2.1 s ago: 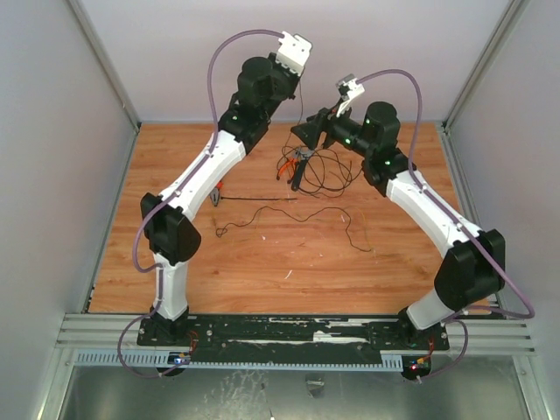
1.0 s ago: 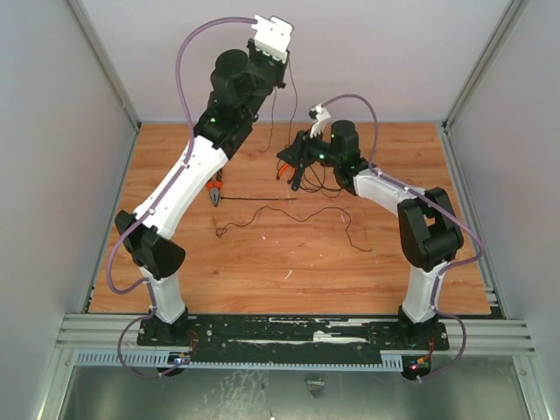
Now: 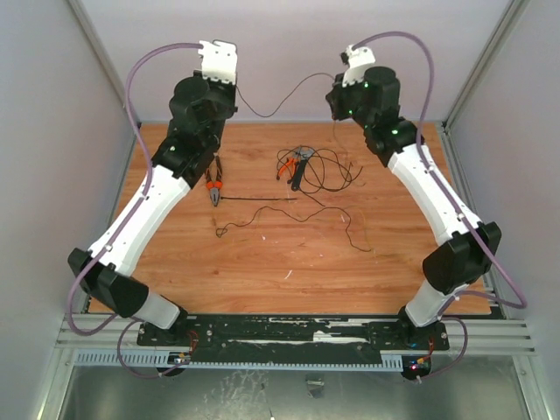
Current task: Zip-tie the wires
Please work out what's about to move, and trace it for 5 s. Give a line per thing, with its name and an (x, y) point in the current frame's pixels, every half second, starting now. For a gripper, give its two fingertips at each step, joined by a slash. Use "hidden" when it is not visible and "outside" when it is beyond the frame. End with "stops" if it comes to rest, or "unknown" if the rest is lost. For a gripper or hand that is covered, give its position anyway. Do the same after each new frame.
thin dark wire: (291, 94) (294, 143) (296, 173) (306, 177) (315, 190) (332, 195) (329, 205) stops
left gripper: (227, 85)/(230, 85) (222, 126)/(224, 126) (214, 148)/(217, 148) (225, 171)/(227, 171) (247, 184)/(250, 184) (267, 194)/(270, 194) (273, 201)/(277, 201) (269, 195)/(275, 190) (262, 184)/(270, 173) (255, 183)/(262, 168) (251, 184)/(258, 169)
right gripper: (333, 94)/(336, 95) (346, 145)/(349, 147) (352, 181)/(354, 183) (366, 194)/(369, 195) (373, 214)/(376, 214) (389, 214)/(392, 214) (391, 224)/(396, 224) (379, 200)/(382, 212) (363, 166)/(361, 194) (353, 146)/(346, 177) (351, 160)/(348, 174)

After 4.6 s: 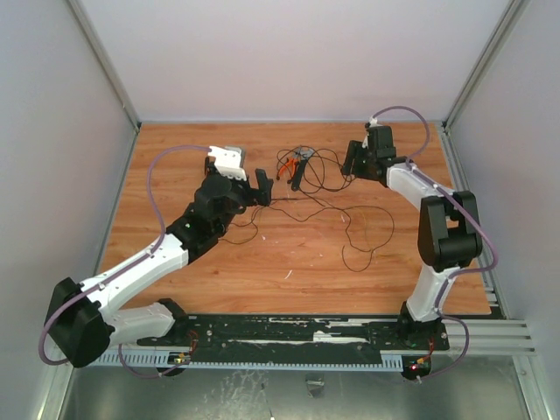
long black wire: (320, 169) (320, 169) (327, 155) (334, 145) (334, 145) (329, 149) (324, 152) (323, 150) (326, 141) (323, 135) (323, 135)
looped black wire: (327, 171) (327, 171) (331, 171) (336, 173) stops
left gripper: (253, 184)/(260, 169) (251, 184)/(258, 170) (249, 184)/(256, 169) (259, 145)/(277, 142) (280, 101)/(308, 113) (308, 96)/(328, 110) (332, 99)/(346, 109) (341, 93)/(342, 97) (339, 70)/(341, 74) (331, 55)/(334, 59) (327, 53)/(329, 57)
right gripper: (351, 143)/(343, 173) (352, 166)/(349, 175) (364, 104)/(364, 108) (379, 48)/(380, 52) (374, 51)/(375, 55) (351, 99)/(352, 103) (342, 106)/(344, 109) (334, 110)/(331, 118) (335, 126)/(323, 150) (319, 160)/(327, 178) (320, 169)/(325, 180)

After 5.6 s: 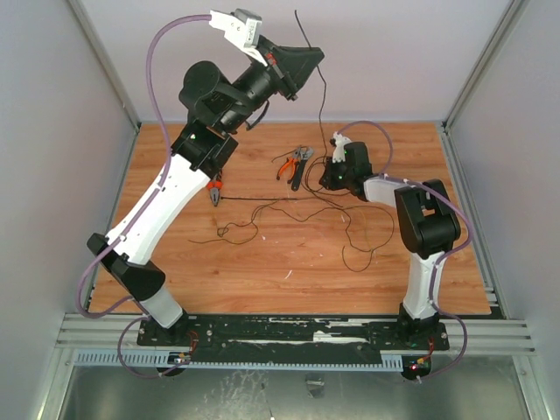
long black wire: (323, 134) (312, 98) (299, 91) (264, 138) (231, 179) (233, 181) stops
looped black wire: (334, 177) (343, 158) (343, 155) (336, 163) stops
left gripper: (321, 51)/(324, 55) (269, 68)/(272, 73) (213, 88)/(216, 92) (182, 108)/(184, 112) (175, 124)/(178, 127) (179, 132)/(182, 136) (180, 132)/(183, 136) stops
right gripper: (321, 179)/(323, 183) (348, 113)/(350, 115) (373, 88)/(375, 90) (397, 104)/(400, 111) (389, 117)/(393, 136) (326, 135)/(332, 164) (298, 153)/(307, 176) (299, 151)/(306, 171) (301, 157)/(306, 172) (300, 156)/(306, 170) (299, 153)/(305, 167)

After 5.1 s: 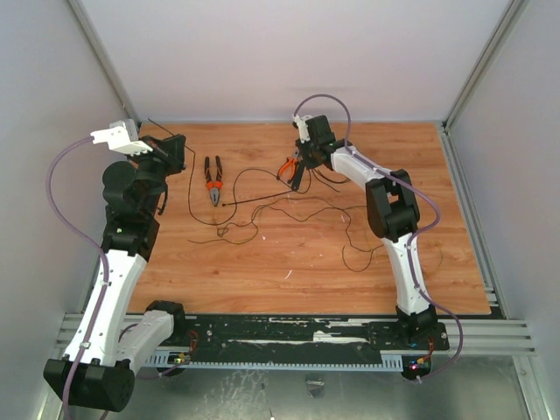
long black wire: (235, 182) (235, 182) (235, 182) (235, 182) (252, 186) (277, 199) (297, 227) (301, 237) (301, 243) (296, 238) (294, 224)
left gripper: (183, 135)/(185, 137) (183, 135)/(185, 137) (183, 135)/(185, 137) (183, 135)/(185, 137) (180, 129)/(183, 132) (181, 131)/(183, 133) (191, 160)/(193, 163) (185, 188)/(187, 191) (176, 208)/(179, 212) (166, 194)/(169, 196) (163, 164)/(166, 166)
right gripper: (298, 153)/(304, 167) (299, 159)/(304, 171) (300, 162)/(304, 171) (302, 166)/(304, 171) (336, 142)/(338, 144) (389, 126)/(392, 128) (439, 179)/(441, 181) (441, 201)/(443, 203) (436, 213)/(438, 215) (440, 212)/(442, 215) (447, 202)/(449, 206)

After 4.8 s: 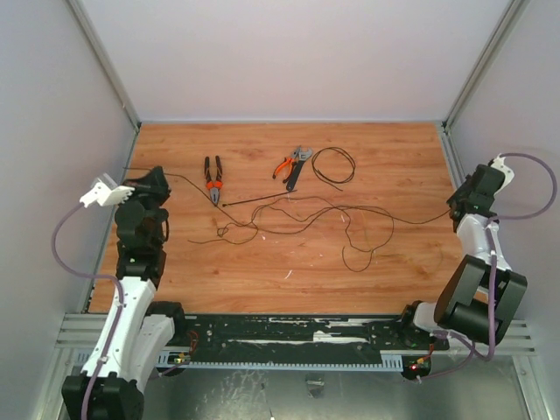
long black wire: (292, 228) (297, 218) (306, 223) (305, 233) (297, 234) stops
left gripper: (157, 166)/(161, 168) (170, 161)/(173, 164) (179, 178)/(183, 181) (166, 188)/(181, 188) (154, 177)/(180, 173) (173, 173)/(194, 167) (182, 173)/(201, 167) stops
right gripper: (448, 204)/(450, 207) (446, 200)/(448, 203) (442, 206)/(444, 209) (438, 208)/(446, 218) (418, 185)/(426, 205) (373, 145)/(370, 173) (337, 138)/(333, 167) (320, 152)/(322, 179) (320, 158)/(323, 183) (323, 164)/(326, 186) (325, 167)/(329, 186)

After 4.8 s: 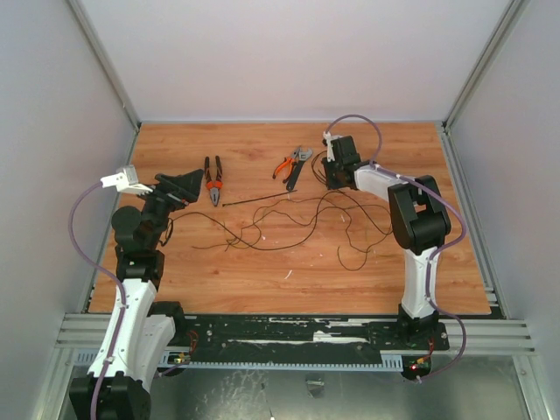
looped black wire: (333, 169) (340, 174) (347, 179) (347, 180) (347, 181) (347, 159) (341, 131) (318, 129) (302, 151) (296, 169) (300, 175)
left gripper: (184, 175)/(203, 169) (184, 175)/(203, 169) (185, 175)/(204, 169) (185, 175)/(204, 169) (185, 175)/(204, 169) (188, 176)/(208, 171) (193, 177)/(213, 174) (204, 172)/(223, 173) (224, 173)/(240, 179) (260, 179)/(274, 187) (290, 183)/(303, 191)
right gripper: (326, 171)/(329, 188) (324, 161)/(329, 183) (323, 151)/(330, 178) (325, 164)/(330, 182) (327, 176)/(331, 187) (333, 150)/(336, 157) (332, 121)/(334, 125) (316, 100)/(317, 103) (308, 125)/(310, 128) (309, 149)/(310, 153) (317, 162)/(318, 166)

